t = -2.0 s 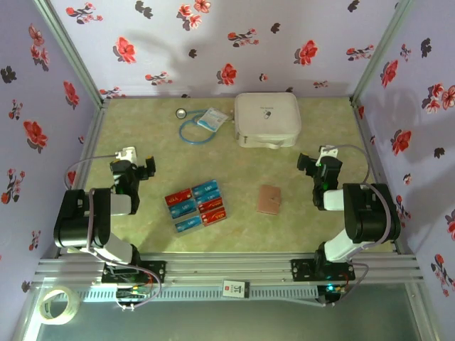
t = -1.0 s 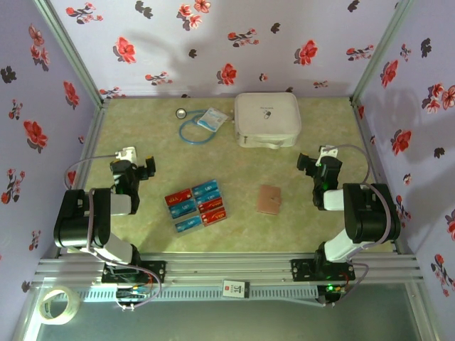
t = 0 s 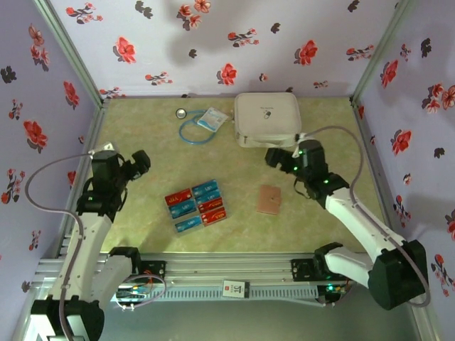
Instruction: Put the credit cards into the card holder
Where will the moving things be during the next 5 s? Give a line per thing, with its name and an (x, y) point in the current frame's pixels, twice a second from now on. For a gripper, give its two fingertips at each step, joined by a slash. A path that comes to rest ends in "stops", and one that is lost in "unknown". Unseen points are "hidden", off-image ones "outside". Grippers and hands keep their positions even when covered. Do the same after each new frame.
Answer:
clear tray of red and blue cards: (196, 207) (196, 207) (196, 207) (198, 203) (208, 194) (224, 177) (237, 166) (240, 163) stops
robot's left gripper: (118, 168)/(141, 155) (147, 209)/(169, 196) (161, 210)/(183, 199) (168, 202)/(189, 192) (176, 190)/(199, 182) (194, 167)/(217, 161) (212, 151)/(233, 146) (213, 150)/(235, 145) (200, 143)/(221, 137) (177, 162)/(198, 154) (177, 174)/(199, 166)
robot's right gripper: (272, 152)/(293, 157) (234, 205)/(255, 196) (230, 219)/(251, 208) (230, 213)/(251, 204) (236, 202)/(258, 195) (249, 186)/(272, 183) (256, 180)/(279, 179) (258, 177)/(281, 176) (267, 180)/(291, 184) (275, 210)/(286, 215) (271, 208)/(280, 213)

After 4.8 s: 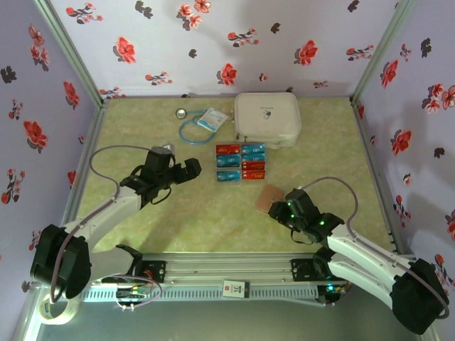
tan leather card holder: (270, 200) (269, 198) (268, 198) (265, 199) (262, 201) (260, 203) (260, 204) (261, 204) (264, 203) stops
robot's left gripper: (176, 173)/(197, 165) (179, 174)/(200, 167) (180, 175)/(201, 168) (179, 177)/(200, 169) (187, 178)/(206, 169) (211, 189)/(231, 184) (238, 192)/(257, 189) (249, 193)/(266, 191) (257, 193)/(268, 190) (260, 193)/(267, 191) (263, 193)/(266, 193)
robot's right gripper: (273, 209)/(281, 214) (269, 207)/(278, 212) (272, 209)/(272, 209) (266, 204)/(266, 204) (252, 194)/(252, 194) (268, 213)/(275, 217) (269, 213)/(273, 215) stops

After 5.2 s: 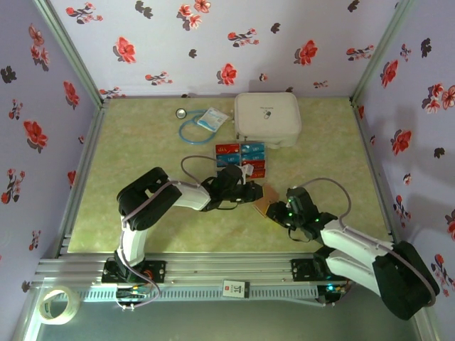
tan leather card holder: (265, 200) (250, 193) (224, 181) (213, 177) (212, 176) (212, 175) (211, 175) (212, 174) stops
robot's left gripper: (263, 194)/(264, 193) (246, 185)/(247, 185) (212, 172)/(213, 171) (208, 172)/(209, 171) (205, 172)/(206, 171) (205, 171)/(206, 171) (207, 169)/(208, 168) (208, 168)/(209, 168) stops
robot's right gripper: (269, 211)/(273, 213) (268, 193)/(284, 201) (236, 176)/(252, 177) (219, 176)/(235, 175) (216, 176)/(231, 175) (235, 177)/(249, 178) (219, 176)/(232, 176) (216, 175)/(228, 175) (226, 173)/(234, 173) (239, 174)/(251, 175) (218, 172)/(230, 173)

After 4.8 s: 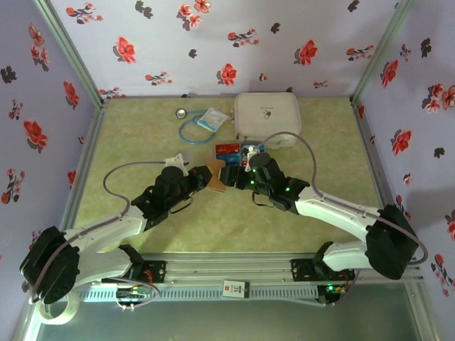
tan leather card holder: (215, 175) (215, 175) (216, 175) (217, 174) (219, 173) (219, 173) (218, 174) (216, 177) (218, 178) (220, 180) (223, 183)
robot's left gripper: (211, 169)/(211, 169) (211, 169)/(212, 169) (211, 169)/(212, 168) (212, 168)/(213, 167) (213, 167)/(214, 167) (214, 167)/(214, 166) (214, 167)/(215, 167) (210, 177)/(218, 173) (210, 181)/(219, 175) (209, 181)/(217, 176) (205, 186)/(213, 182)
robot's right gripper: (222, 172)/(234, 173) (218, 173)/(229, 174) (230, 173)/(240, 174) (244, 173)/(257, 175) (231, 173)/(240, 175) (234, 175)/(240, 177) (234, 175)/(234, 175) stops

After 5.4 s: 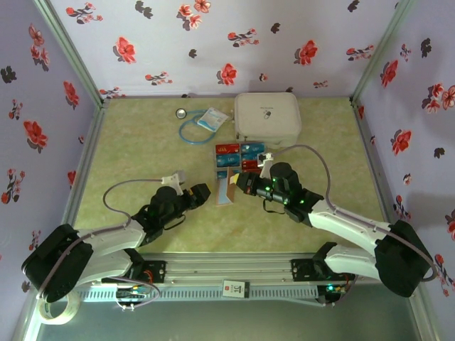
tan leather card holder: (226, 187) (226, 190) (227, 200) (233, 204) (235, 207) (234, 206) (231, 204) (227, 201) (225, 202) (223, 204) (220, 206)
robot's left gripper: (200, 190)/(209, 186) (195, 197)/(207, 192) (195, 199)/(208, 194) (201, 197)/(215, 193) (213, 193)/(222, 190) (217, 191)/(220, 190) (219, 187)/(219, 187) (220, 184)/(220, 184) (209, 188)/(209, 188) (207, 191)/(207, 191) (203, 190)/(207, 189)
robot's right gripper: (236, 177)/(236, 177) (235, 183)/(235, 183) (245, 192)/(245, 192) (261, 202)/(261, 202) (262, 207)/(262, 207) (260, 207)/(260, 207) (256, 205)/(256, 205) (245, 201)/(245, 201) (243, 196)/(253, 199) (236, 194)/(244, 195) (226, 203)/(234, 203)

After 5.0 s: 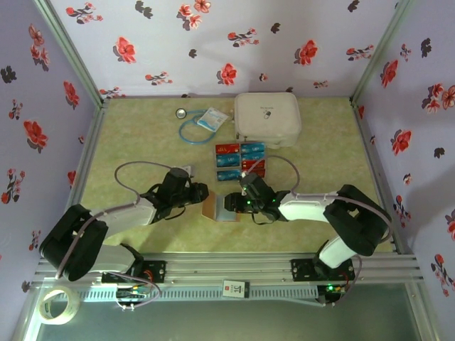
clear tray of red and blue cards: (240, 163) (240, 163) (240, 163) (240, 163) (240, 163) (240, 163) (240, 163) (240, 163) (240, 163) (246, 161) (254, 158)
robot's left gripper: (202, 190)/(207, 189) (191, 197)/(202, 197) (188, 199)/(201, 200) (189, 192)/(203, 193) (199, 185)/(214, 185) (204, 200)/(218, 198) (201, 201)/(215, 199) (200, 171)/(216, 167) (207, 172)/(224, 170) (219, 165)/(236, 162) (234, 154)/(250, 151)
robot's right gripper: (226, 203)/(234, 203) (227, 203)/(234, 203) (227, 203)/(235, 204) (227, 203)/(235, 204) (226, 202)/(233, 203) (226, 202)/(233, 203) (226, 201)/(233, 201) (234, 178)/(244, 180) (258, 188)/(269, 191) (262, 190)/(273, 193) (263, 188)/(275, 192)

